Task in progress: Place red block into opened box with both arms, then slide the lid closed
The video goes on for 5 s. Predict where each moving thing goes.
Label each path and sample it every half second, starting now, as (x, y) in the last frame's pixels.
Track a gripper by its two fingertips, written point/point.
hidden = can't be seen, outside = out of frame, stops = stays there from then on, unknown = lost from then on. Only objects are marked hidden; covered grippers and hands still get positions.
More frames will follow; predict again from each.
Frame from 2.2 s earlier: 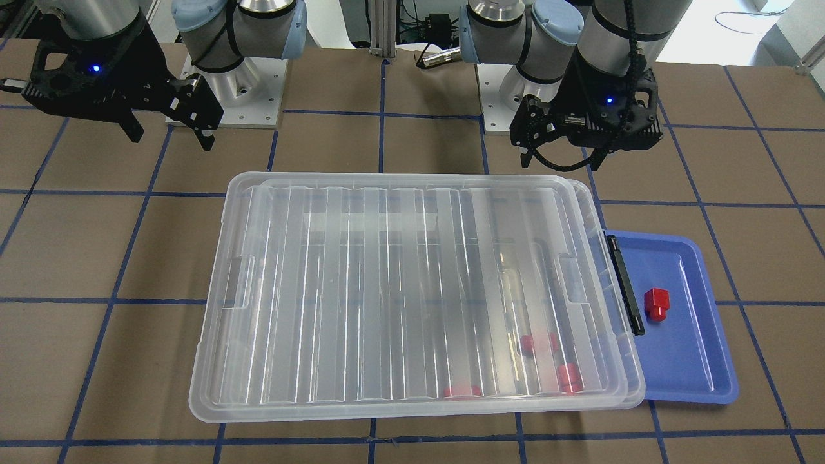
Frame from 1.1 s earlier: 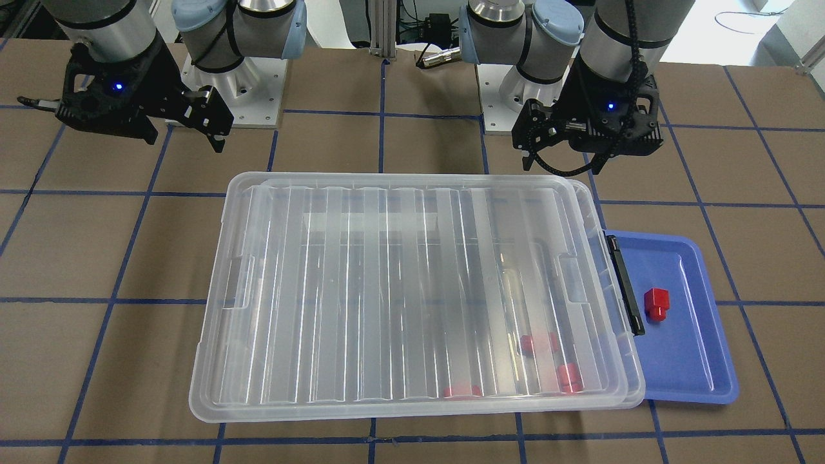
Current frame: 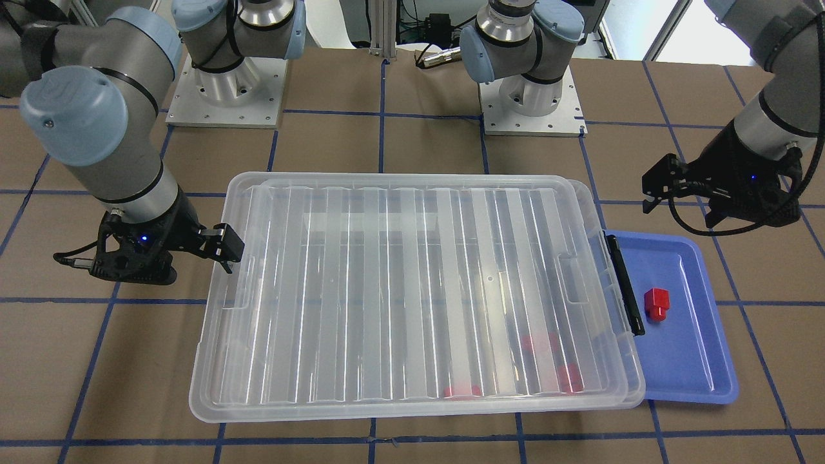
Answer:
red block: (657, 304) (657, 304) (657, 304) (657, 304) (657, 304) (657, 304) (663, 302) (672, 300) (669, 288) (656, 268) (632, 256)
clear ribbed plastic lid: (409, 294) (409, 294) (402, 294) (383, 295) (358, 295) (331, 294) (308, 293) (286, 292) (276, 291) stops
robot's left gripper: (703, 220)/(645, 208) (718, 251)/(666, 238) (709, 277)/(660, 264) (701, 291)/(656, 279) (687, 299)/(644, 287) (676, 306)/(641, 297) (665, 308)/(650, 303) (671, 305)/(655, 301) (690, 287)/(672, 282) (691, 261)/(672, 256) (624, 254)/(604, 250)
robot's right gripper: (229, 265)/(171, 261) (231, 275)/(174, 271) (227, 278)/(170, 274) (210, 278)/(151, 273) (177, 278)/(117, 273) (152, 277)/(91, 273) (127, 274)/(64, 272) (105, 271)/(41, 270) (98, 267)/(33, 266) (95, 231)/(27, 230) (90, 198)/(21, 198)

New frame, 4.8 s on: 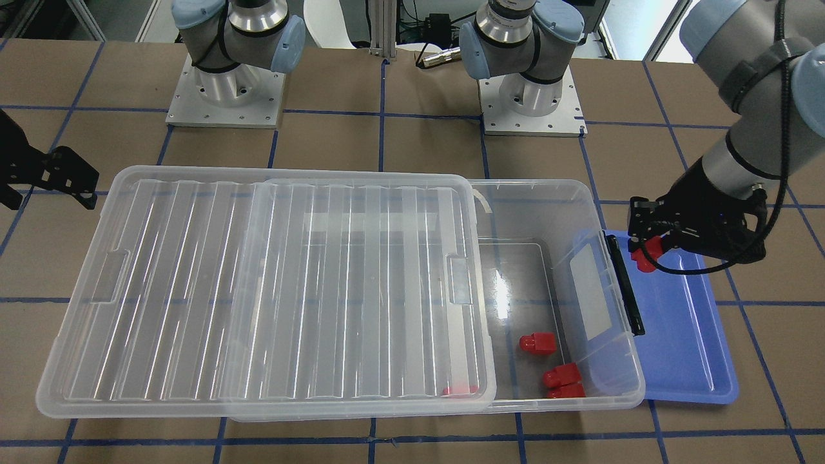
red block: (647, 254) (599, 262) (551, 270) (525, 276) (521, 278) (517, 280) stops
robot's left gripper: (649, 253)/(629, 249) (573, 257)/(552, 254) (539, 270)/(520, 268) (529, 272)/(512, 270) (524, 275)/(507, 273) (524, 277)/(507, 275) (541, 277)/(502, 274) (559, 260)/(513, 258) (588, 227)/(530, 224) (608, 205)/(544, 203) (605, 203)/(541, 200)
robot's right gripper: (90, 204)/(21, 203) (90, 196)/(20, 195) (92, 201)/(23, 200) (94, 205)/(26, 205) (89, 203)/(19, 202) (87, 204)/(18, 202) (88, 203)/(19, 201) (88, 206)/(20, 204) (94, 217)/(28, 217) (80, 242)/(16, 242) (77, 253)/(16, 253)

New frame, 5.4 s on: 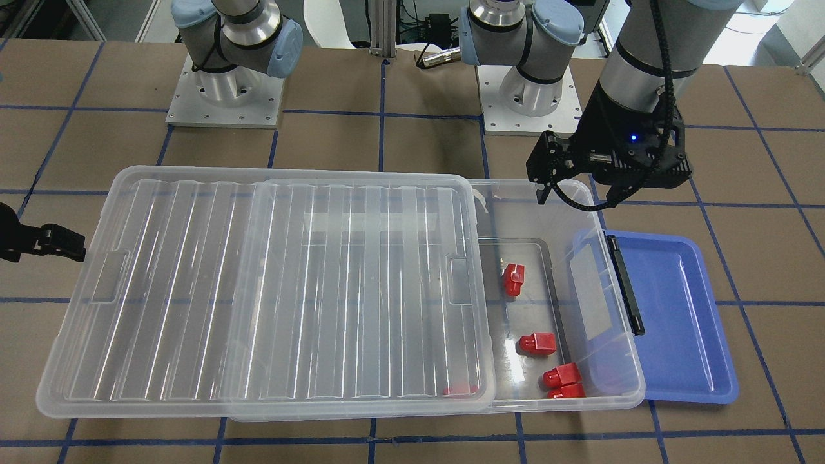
clear ribbed plastic lid: (276, 291) (284, 292) (291, 292) (305, 293) (325, 295) (345, 296) (365, 296) (386, 296) (407, 295) stops
robot's right gripper: (82, 256)/(22, 255) (88, 258)/(29, 258) (98, 262)/(39, 261) (117, 265)/(58, 263) (131, 266)/(73, 264) (153, 268)/(95, 265) (172, 269)/(114, 264) (195, 268)/(138, 262) (210, 268)/(153, 261) (200, 263)/(139, 256) (198, 187)/(134, 178)

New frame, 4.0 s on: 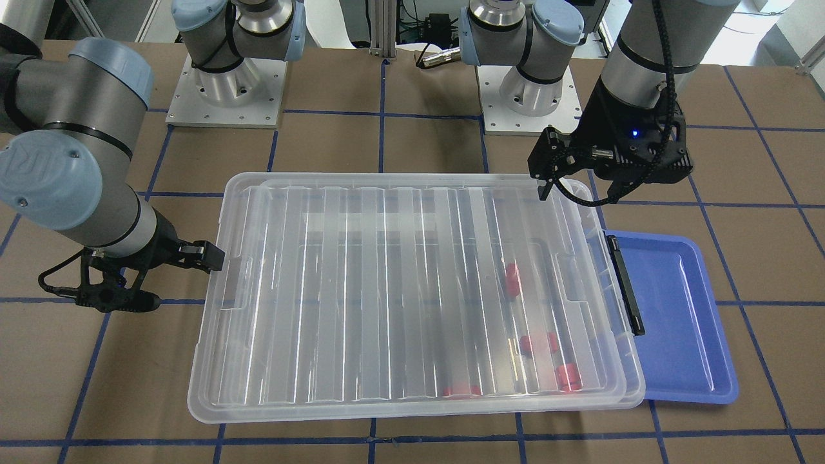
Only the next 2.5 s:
robot's left gripper: (606, 200)/(543, 197) (606, 200)/(543, 197) (606, 196)/(543, 194) (606, 189)/(542, 186) (602, 187)/(539, 184) (598, 176)/(535, 172)
robot's right gripper: (210, 268)/(153, 261) (199, 262)/(138, 255) (198, 185)/(134, 176) (209, 133)/(146, 123) (219, 136)/(156, 125) (216, 141)/(152, 131)

